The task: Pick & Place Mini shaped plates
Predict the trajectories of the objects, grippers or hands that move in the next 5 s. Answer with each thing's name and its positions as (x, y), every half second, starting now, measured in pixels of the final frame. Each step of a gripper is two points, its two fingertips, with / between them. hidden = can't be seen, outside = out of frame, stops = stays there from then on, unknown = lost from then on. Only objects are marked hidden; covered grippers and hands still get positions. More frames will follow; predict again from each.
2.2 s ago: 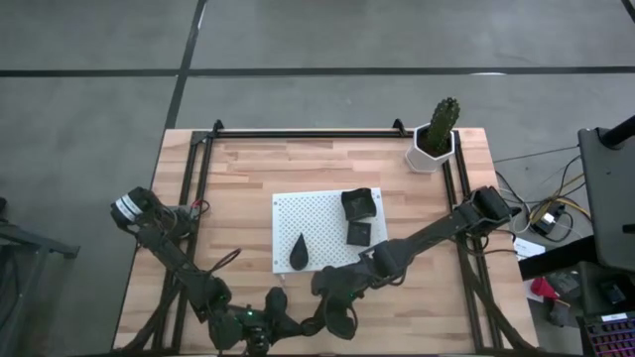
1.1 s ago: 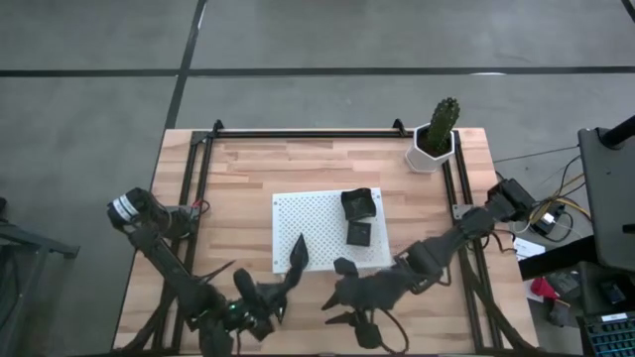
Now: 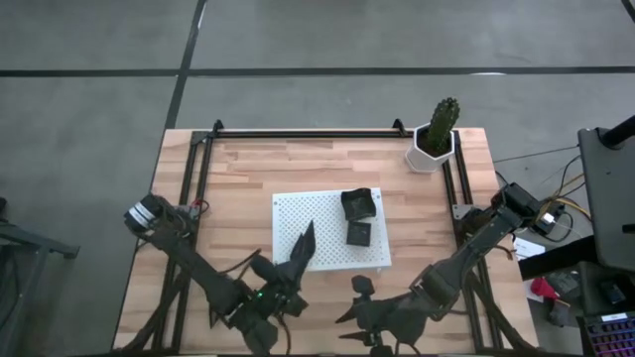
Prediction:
black teardrop plate: (308, 241) (297, 278) (290, 322) (259, 285) (271, 270) (294, 260) (298, 255) stops
robot's left gripper: (306, 257)/(307, 257) (299, 297)/(299, 298) (282, 335)/(282, 336) (247, 296)/(247, 297) (268, 277)/(268, 278) (289, 270)/(289, 271) (292, 269)/(292, 269) (293, 266)/(293, 267) (294, 264)/(293, 272) (289, 275)/(288, 284) (270, 305)/(268, 314)

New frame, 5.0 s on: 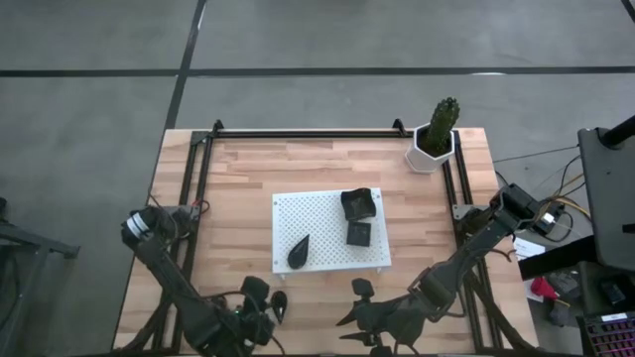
robot's left gripper: (270, 305)/(268, 314) (268, 302)/(264, 308) (268, 288)/(264, 292) (274, 298)/(269, 301) (287, 315)/(283, 319) (290, 318)/(285, 323) (297, 307)/(293, 312) (285, 318)/(281, 324) (273, 300)/(269, 305) (277, 305)/(273, 309) (278, 308)/(274, 312)

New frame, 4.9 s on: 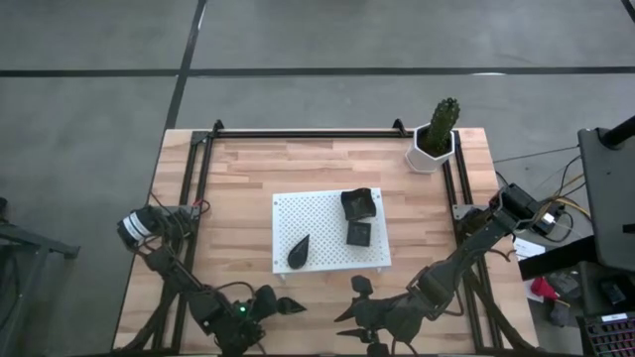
black teardrop plate: (290, 306) (290, 306) (296, 313) (298, 307) (298, 283) (302, 256) (301, 246) (299, 245) (298, 248) stops
robot's left gripper: (278, 308)/(274, 312) (277, 308)/(277, 309) (284, 320)/(284, 320) (291, 328)/(291, 328) (295, 297)/(295, 297) (300, 270)/(300, 270) (297, 255)/(297, 255) (297, 257)/(297, 257) (299, 262)/(299, 262) (296, 262)/(297, 265) (298, 261)/(301, 272)
robot's right gripper: (337, 333)/(335, 323) (336, 333)/(335, 323) (336, 333)/(335, 323) (337, 334)/(335, 323) (340, 334)/(338, 324) (355, 327)/(355, 316) (370, 315)/(370, 305) (381, 296)/(381, 286) (384, 289)/(384, 279) stops

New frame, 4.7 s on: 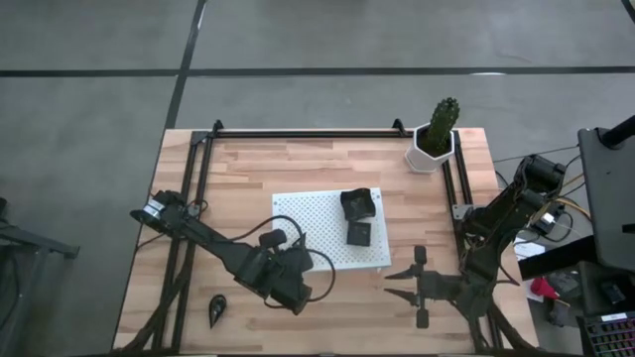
robot's left gripper: (297, 260)/(300, 267) (294, 277)/(295, 289) (254, 312)/(252, 324) (232, 322)/(231, 334) (211, 325)/(210, 335) (201, 319)/(201, 323) (212, 325)/(212, 326) (226, 317)/(226, 317) (232, 304)/(232, 304) (230, 295)/(230, 295) (227, 323)/(227, 323)
robot's right gripper: (384, 289)/(384, 279) (384, 289)/(384, 279) (384, 289)/(384, 279) (385, 273)/(387, 264) stops

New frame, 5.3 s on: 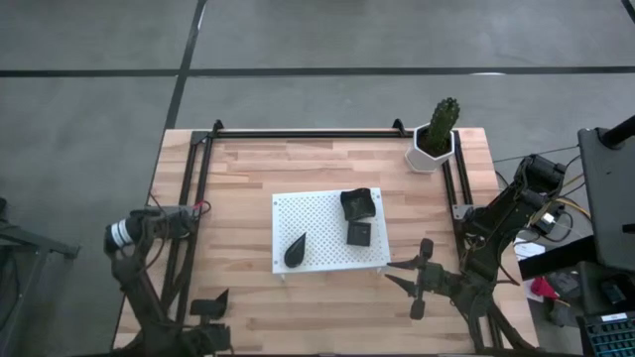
black teardrop plate: (219, 305) (219, 305) (219, 305) (220, 304) (222, 302) (225, 297) (239, 288) (256, 276) (274, 265) (292, 253) (296, 249)
robot's left gripper: (217, 337)/(217, 337) (214, 319)/(213, 330) (212, 315)/(211, 324) (214, 315)/(213, 320) (218, 317)/(218, 317) (219, 314)/(219, 314) (228, 302)/(228, 302) (250, 289)/(250, 289) (268, 277)/(268, 277) (287, 266)/(287, 266) (288, 262)/(288, 262)
robot's right gripper: (385, 274)/(386, 265) (384, 288)/(384, 279) (383, 288)/(383, 279) (383, 288)/(383, 279) (383, 288)/(383, 279) (383, 291)/(383, 281) (383, 291)/(383, 281) (380, 286)/(380, 277) stops

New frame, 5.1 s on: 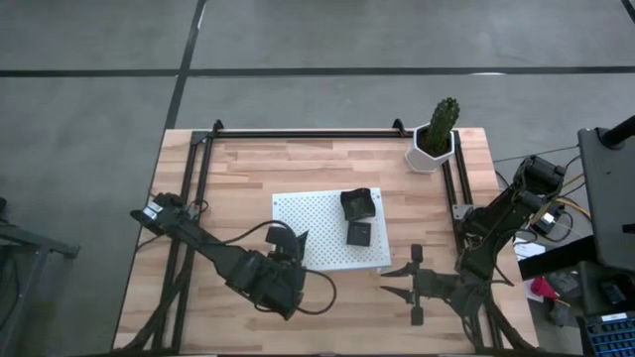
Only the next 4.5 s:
robot's left gripper: (288, 261)/(288, 261) (289, 262)/(289, 262) (288, 262)/(288, 262) (291, 260)/(290, 265) (291, 258)/(290, 268) (290, 261)/(289, 264) (307, 276)/(307, 276) (293, 284)/(293, 284) (265, 265)/(265, 265) (250, 245)/(250, 245)
robot's right gripper: (380, 286)/(380, 276) (380, 286)/(380, 276) (380, 286)/(380, 277) (380, 286)/(380, 276) (380, 286)/(380, 276) (380, 281)/(381, 272) (381, 276)/(381, 275) (381, 268)/(381, 268) (398, 247)/(398, 247) (407, 229)/(407, 229)

